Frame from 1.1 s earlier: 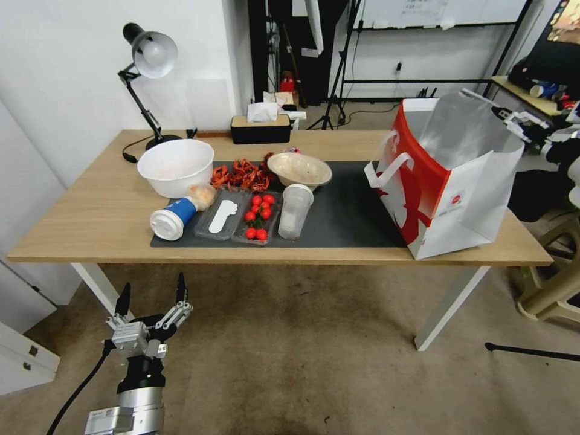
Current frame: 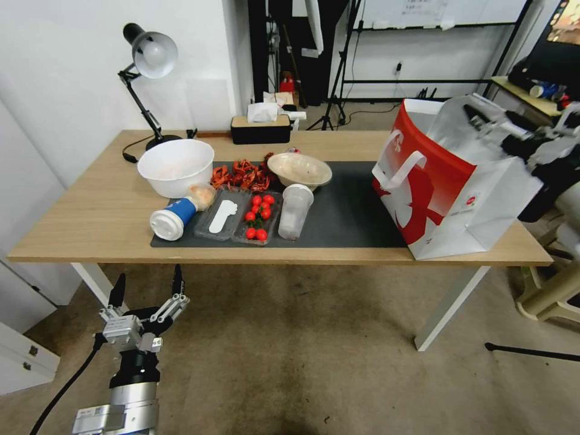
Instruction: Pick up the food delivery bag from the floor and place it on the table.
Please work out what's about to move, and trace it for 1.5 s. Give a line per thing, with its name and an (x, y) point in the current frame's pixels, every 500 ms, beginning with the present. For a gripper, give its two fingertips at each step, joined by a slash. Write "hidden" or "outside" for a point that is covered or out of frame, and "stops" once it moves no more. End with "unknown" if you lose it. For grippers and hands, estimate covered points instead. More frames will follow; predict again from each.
robot's left gripper: (126, 274)/(179, 265) (124, 271)/(177, 263) (134, 277)/(186, 270) (147, 285)/(197, 280)
robot's right gripper: (508, 112)/(469, 106) (460, 165)/(412, 176) (455, 231)/(404, 238) (452, 263)/(405, 266)

